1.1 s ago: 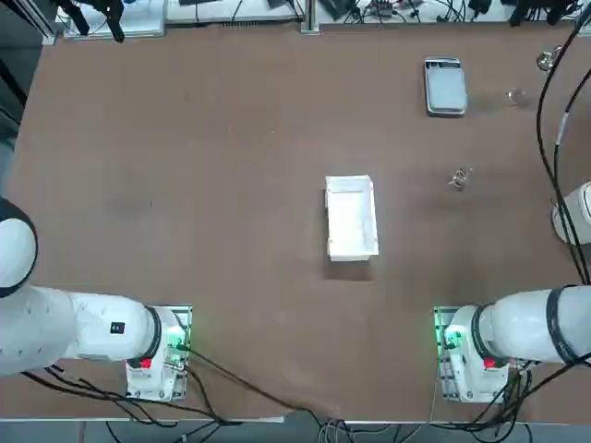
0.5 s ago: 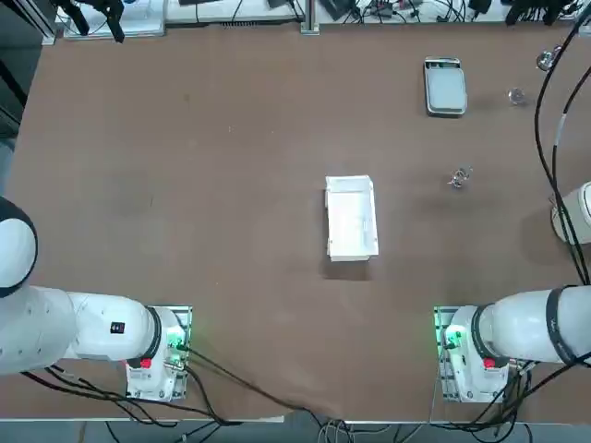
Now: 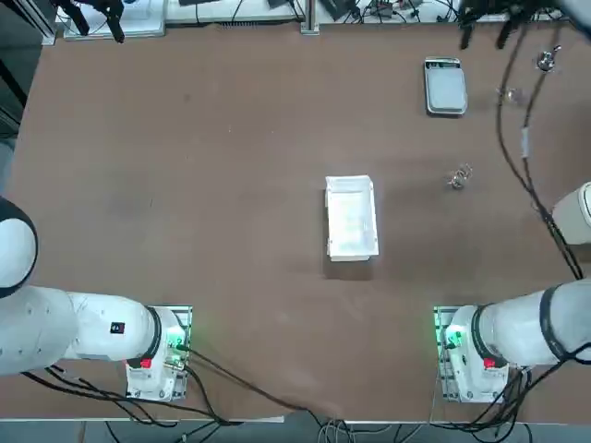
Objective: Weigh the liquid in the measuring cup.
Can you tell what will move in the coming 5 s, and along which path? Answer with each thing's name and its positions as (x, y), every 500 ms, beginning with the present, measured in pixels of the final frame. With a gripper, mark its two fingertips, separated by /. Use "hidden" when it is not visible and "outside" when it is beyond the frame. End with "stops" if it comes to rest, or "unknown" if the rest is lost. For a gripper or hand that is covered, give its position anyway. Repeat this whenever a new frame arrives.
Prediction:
right gripper: (464, 48)/(500, 48) (427, 88)/(456, 90) (424, 120)/(445, 129) (437, 136)/(450, 154) (447, 146)/(451, 170) (453, 152)/(454, 178) (457, 156)/(458, 182) (462, 163)/(461, 188) (464, 166)/(463, 191) (465, 165)/(464, 186) (464, 137)/(464, 156)

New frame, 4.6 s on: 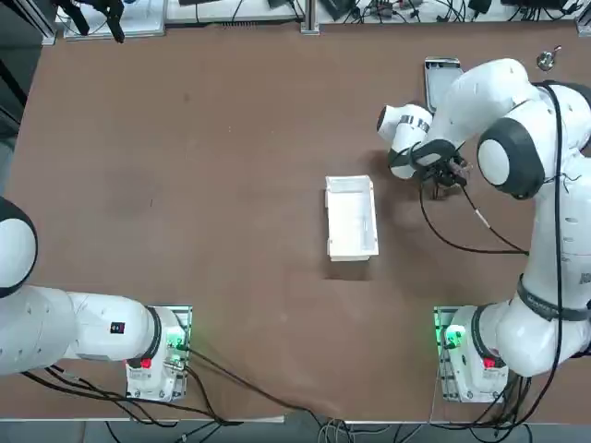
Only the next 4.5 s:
small clear measuring cup: (461, 174) hidden hidden hidden hidden hidden hidden (446, 84) stops
right gripper: (465, 165)/(464, 184) (464, 128)/(464, 146) (461, 103)/(461, 121) (455, 91)/(455, 108) (450, 78)/(450, 95) (446, 67)/(447, 88) (442, 56)/(445, 80) (431, 41)/(459, 48) (456, 38)/(490, 38) (477, 34)/(512, 33)

